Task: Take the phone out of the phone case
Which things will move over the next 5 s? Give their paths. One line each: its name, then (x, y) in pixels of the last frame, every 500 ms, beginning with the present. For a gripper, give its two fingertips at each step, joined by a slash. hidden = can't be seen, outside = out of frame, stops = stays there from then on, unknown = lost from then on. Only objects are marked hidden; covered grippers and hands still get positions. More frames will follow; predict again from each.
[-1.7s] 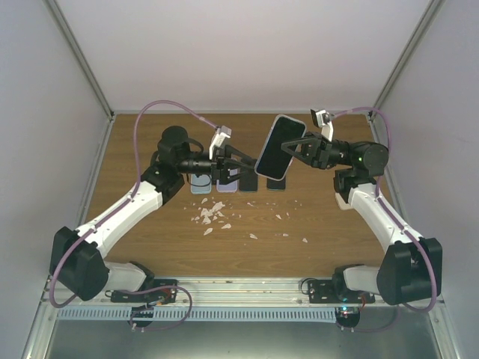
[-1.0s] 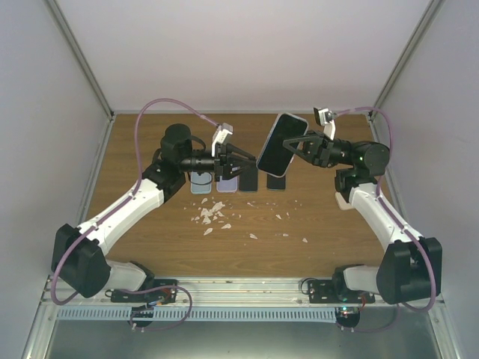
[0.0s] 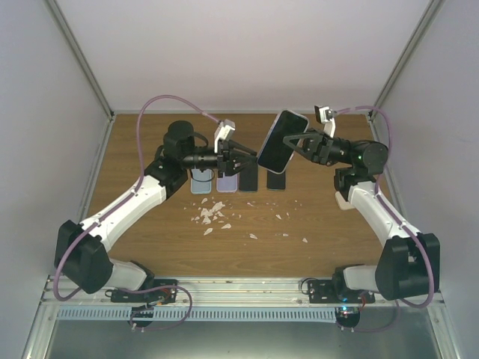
blue phone: (283, 141) (279, 145) (273, 149) (266, 152) (260, 156) (243, 148) (233, 147) (227, 151) (225, 153) stops
clear phone case with white ring: (283, 142) (279, 146) (273, 149) (266, 153) (260, 156) (243, 149) (233, 148) (227, 151) (225, 153) stops
robot's left gripper: (256, 155)/(258, 161) (259, 154)/(262, 160) (259, 160)/(259, 167) (258, 169)/(257, 174) (253, 172)/(254, 172) (237, 160)/(238, 160) (232, 159)/(232, 158) (226, 161)/(227, 159) stops
robot's right gripper: (283, 139)/(283, 138) (279, 143)/(278, 142) (268, 154)/(268, 152) (262, 162)/(261, 161) (259, 158)/(259, 157) (264, 141)/(265, 138) (254, 141)/(264, 131) (236, 163)/(246, 146) (232, 168)/(238, 153) (231, 168)/(236, 155) (229, 168)/(232, 158)

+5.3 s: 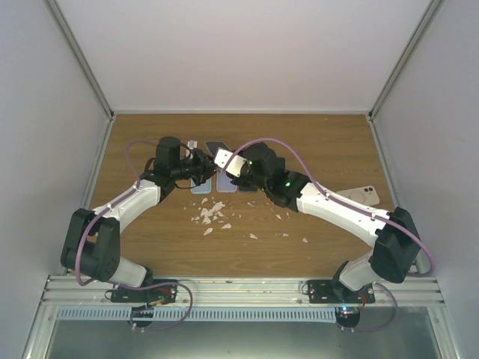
blue phone: (222, 154) (222, 154) (222, 154) (221, 155) (220, 154) (220, 152) (222, 149) (222, 147) (222, 144) (224, 144) (244, 121)
robot's left gripper: (223, 164)/(224, 162) (223, 164)/(224, 162) (223, 163)/(224, 162) (223, 163)/(224, 161) (223, 162)/(224, 160) (225, 161)/(226, 159) (228, 157)/(229, 156) (230, 155)/(231, 153) (230, 153)/(231, 151) (230, 155)/(231, 154) (219, 165)/(220, 164)
robot's right gripper: (226, 162)/(230, 152) (224, 169)/(227, 158) (226, 165)/(229, 156) (228, 161)/(229, 156) (229, 159)/(230, 153) (232, 157)/(232, 155) (237, 153)/(237, 152) (235, 152)/(237, 148) (236, 148)/(237, 146) (238, 147)/(239, 146) (260, 124)/(261, 123)

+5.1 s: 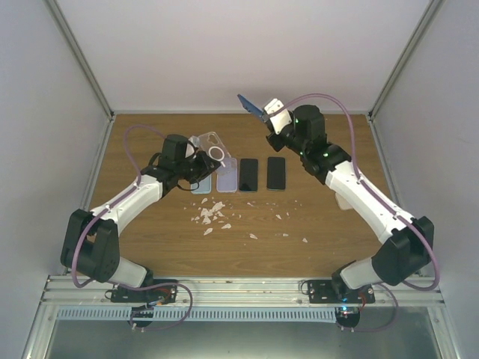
blue phone: (254, 109) (285, 104) (302, 107) (305, 111) (307, 114) (308, 118) (307, 120) (308, 118) (311, 113) (297, 101) (275, 98)
clear phone case with white ring: (215, 152) (219, 141) (195, 140) (184, 150) (180, 164) (175, 177) stops
robot's left gripper: (218, 165)/(219, 164) (220, 155)/(221, 155) (195, 152)/(196, 152) (175, 170)/(177, 170) (173, 186)/(174, 186) (170, 188)/(172, 188) (172, 185)/(173, 185) (165, 181)/(172, 179) (153, 166)/(170, 163) (159, 119)/(175, 117) (187, 111)/(193, 108)
robot's right gripper: (266, 119)/(267, 118) (297, 113)/(298, 112) (320, 114)/(321, 113) (322, 122)/(323, 122) (323, 123)/(324, 122) (322, 126)/(323, 125) (321, 128)/(322, 127) (321, 128)/(323, 127) (324, 125)/(325, 124) (312, 110)/(314, 109) (285, 111)/(286, 109)

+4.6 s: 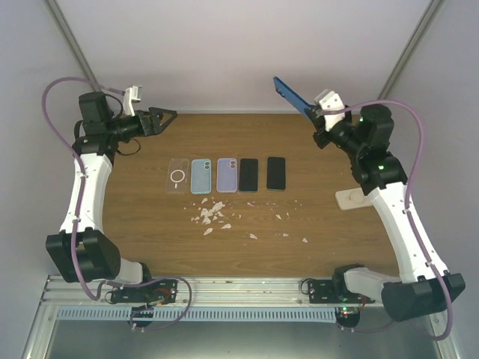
blue phone: (295, 99) (273, 98) (242, 108) (236, 116) (230, 121) (223, 125) (222, 129) (230, 143) (241, 160) (247, 169) (256, 165)
robot's left gripper: (162, 115)/(176, 113) (192, 111)/(197, 108) (213, 114)/(217, 111) (218, 118)/(220, 114) (219, 118)/(219, 116) (208, 116)/(208, 116) (207, 118)/(207, 118) (227, 141)/(227, 143) (238, 155)/(238, 156) (242, 159)/(241, 161) (234, 133)/(235, 155)
robot's right gripper: (307, 109)/(309, 107) (282, 111)/(283, 109) (250, 123)/(251, 122) (247, 133)/(247, 132) (242, 140)/(242, 139) (243, 146)/(244, 136) (256, 137)/(269, 110) (259, 162)/(271, 133) (254, 177)/(259, 159) (252, 175)/(253, 171) (264, 170)/(264, 169)

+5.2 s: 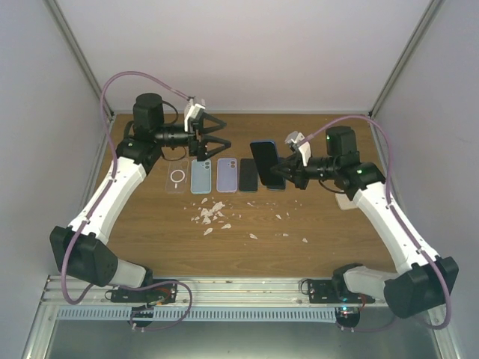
blue phone: (267, 163) (292, 164) (301, 166) (301, 169) (303, 173) stops
phone in beige case: (357, 197) (357, 197) (357, 197) (357, 197) (357, 197) (357, 197) (357, 197) (357, 197) (357, 197) (354, 195) (347, 189)
robot's left gripper: (225, 125)/(230, 144) (209, 130)/(218, 144) (204, 131)/(214, 142) (204, 133)/(214, 144) (203, 133)/(214, 144) (202, 133)/(213, 143) stops
robot's right gripper: (272, 169)/(273, 168) (298, 168)/(299, 167) (306, 173)/(306, 173) (303, 173)/(303, 174) (305, 173)/(307, 176) (305, 170)/(313, 177) (312, 163)/(329, 165) (347, 177)/(367, 187) (357, 192)/(378, 207) (357, 182)/(377, 197) (333, 172)/(356, 176)

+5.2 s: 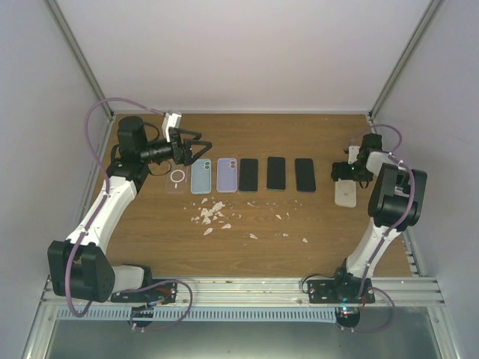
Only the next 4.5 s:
robot's right gripper: (331, 177)/(355, 177) (332, 195)/(356, 191) (336, 194)/(357, 191) (342, 185)/(363, 180) (339, 186)/(364, 184) (337, 191)/(358, 189) (339, 186)/(357, 184) (336, 183)/(359, 177) (334, 188)/(358, 184) (336, 183)/(355, 180)

